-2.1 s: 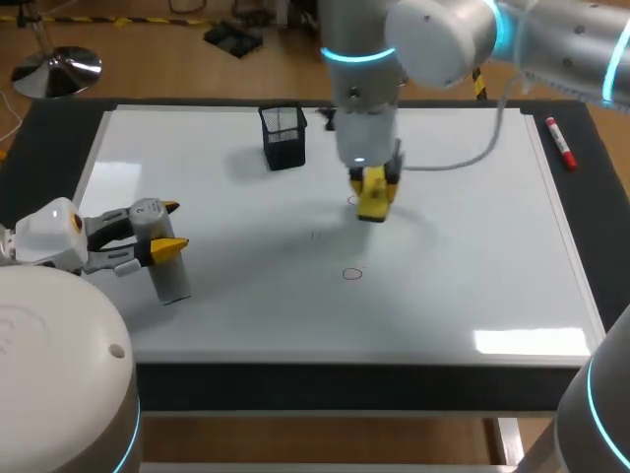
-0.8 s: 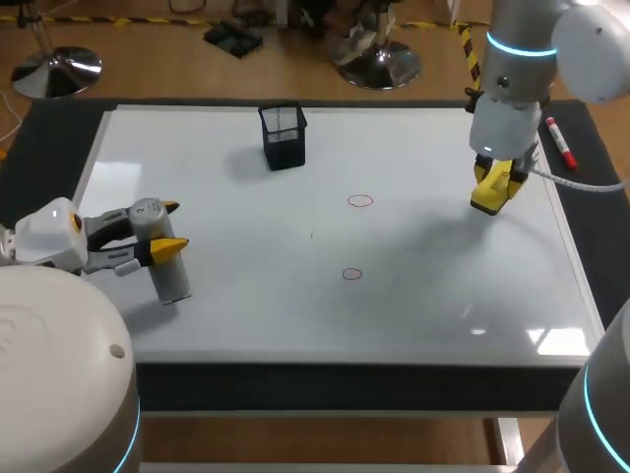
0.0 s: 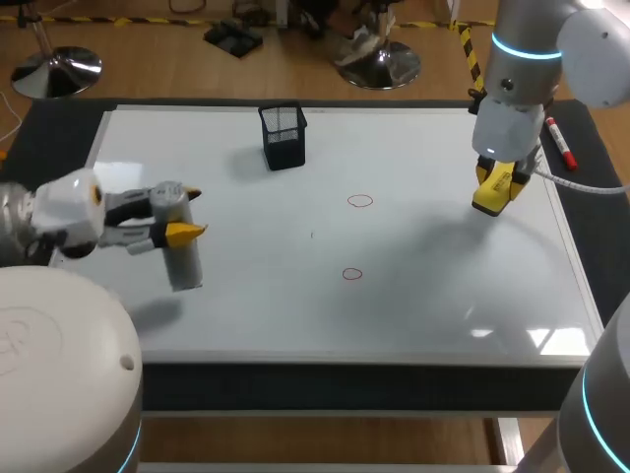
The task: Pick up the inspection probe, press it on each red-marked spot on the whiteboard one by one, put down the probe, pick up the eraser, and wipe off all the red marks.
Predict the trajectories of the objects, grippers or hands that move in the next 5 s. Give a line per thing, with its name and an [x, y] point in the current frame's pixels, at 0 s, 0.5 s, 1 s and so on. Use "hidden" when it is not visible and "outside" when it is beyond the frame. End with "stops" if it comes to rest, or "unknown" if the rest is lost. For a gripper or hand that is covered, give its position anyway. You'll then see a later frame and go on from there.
gray inspection probe: [177, 236] [228, 198] [288, 172] [329, 165] [360, 159] [364, 153] [364, 154] [363, 156] [363, 156] [363, 154] [362, 141]
robot's left gripper: [190, 210] [242, 171] [304, 146] [354, 140] [379, 136] [383, 130] [383, 133] [382, 135] [381, 135] [381, 135] [382, 119]

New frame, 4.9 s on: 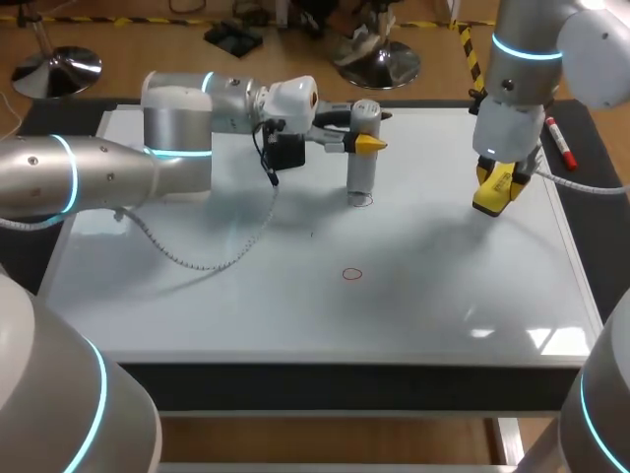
gray inspection probe: [363, 147] [358, 115] [353, 89] [349, 76] [345, 74] [345, 74] [345, 74] hidden hidden hidden hidden
yellow whiteboard eraser: [497, 187] [497, 187] [497, 187] [497, 187] [497, 187] [483, 189] [424, 194] [381, 196] [353, 200] [351, 205] [363, 204]
robot's left gripper: [382, 127] [376, 93] [371, 63] [365, 52] stops
robot's right gripper: [501, 188] [500, 188] [501, 188] [501, 188] [501, 188] [491, 191] [425, 191] [374, 195] [352, 198] [353, 205] [363, 206]

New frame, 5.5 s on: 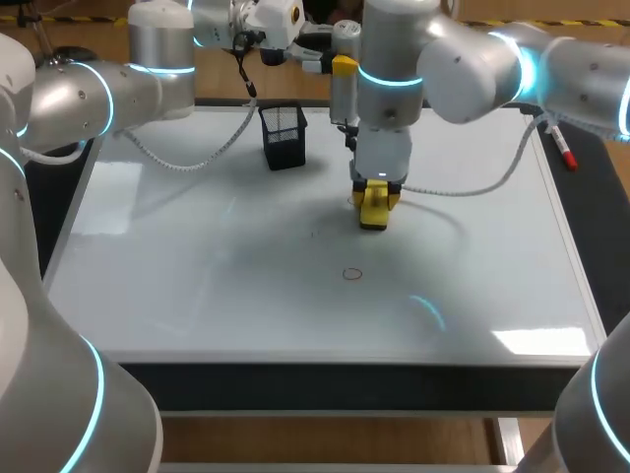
yellow whiteboard eraser: [375, 204] [387, 202] [374, 184] [352, 188] [355, 194] [369, 196] [387, 200] [374, 185] [356, 190] [359, 193] [374, 195]
robot's right gripper: [377, 205] [395, 206] [375, 183] [353, 188] [356, 194] [371, 197] [389, 201] [378, 182] [352, 190] [356, 196] [379, 197]

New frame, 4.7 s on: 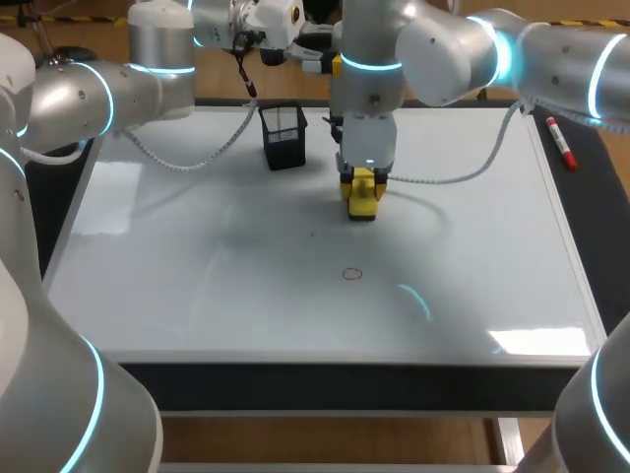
gray inspection probe: [345, 74] [345, 74] [345, 74] [345, 74] [345, 74] [345, 74] [345, 74] [345, 88] [345, 111] [345, 134] [349, 167]
yellow whiteboard eraser: [363, 194] [381, 196] [405, 197] [442, 208] [468, 219] [483, 224] [499, 229] [505, 232] stops
robot's left gripper: [363, 50] [363, 50] [363, 50] [363, 50] [363, 50] [363, 50] [363, 50] [365, 51] [372, 60] [365, 113] [371, 150]
robot's right gripper: [365, 196] [385, 199] [405, 193] [446, 209] [489, 225] [507, 230] stops

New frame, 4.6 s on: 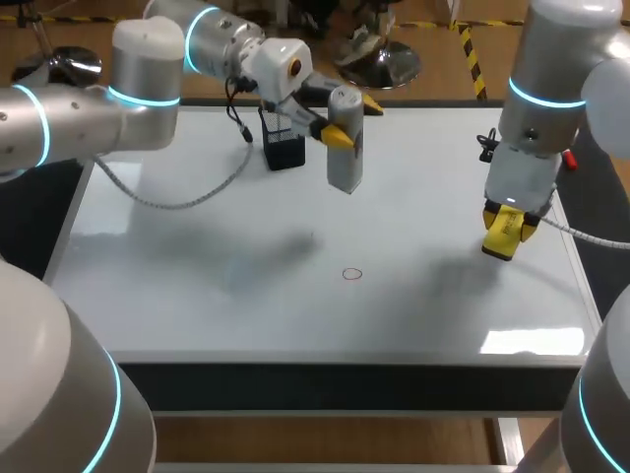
gray inspection probe: [345, 139] [350, 173] [351, 198] [352, 215] [353, 225] [354, 230] [354, 231] [355, 231] [355, 230] [348, 222] [317, 187]
robot's left gripper: [364, 122] [372, 156] [373, 178] [373, 194] [370, 204] [376, 210] [374, 212] [375, 212] [375, 212] [372, 203] [335, 168]

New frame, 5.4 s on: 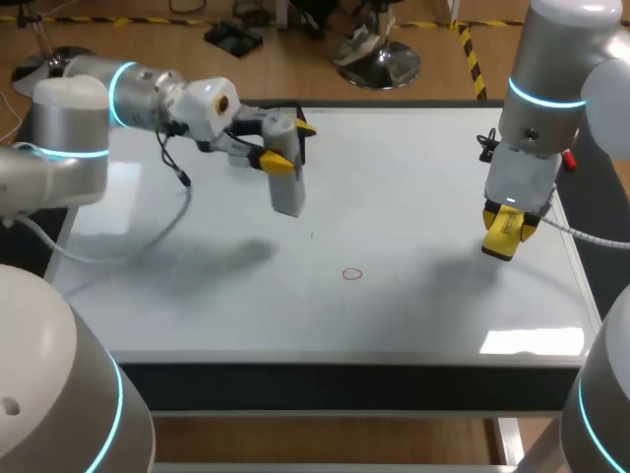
gray inspection probe: [283, 165] [253, 155] [232, 148] stops
yellow whiteboard eraser: [505, 232] [505, 232] [505, 232] [503, 232] [479, 243] [426, 262] [379, 269] [366, 270] [361, 270] [361, 270] [381, 272]
robot's left gripper: [299, 145] [262, 137] [246, 126] stops
robot's right gripper: [508, 230] [508, 230] [508, 230] [508, 230] [482, 242] [426, 264] [379, 270] [347, 268] [346, 268] [364, 272] [384, 270]

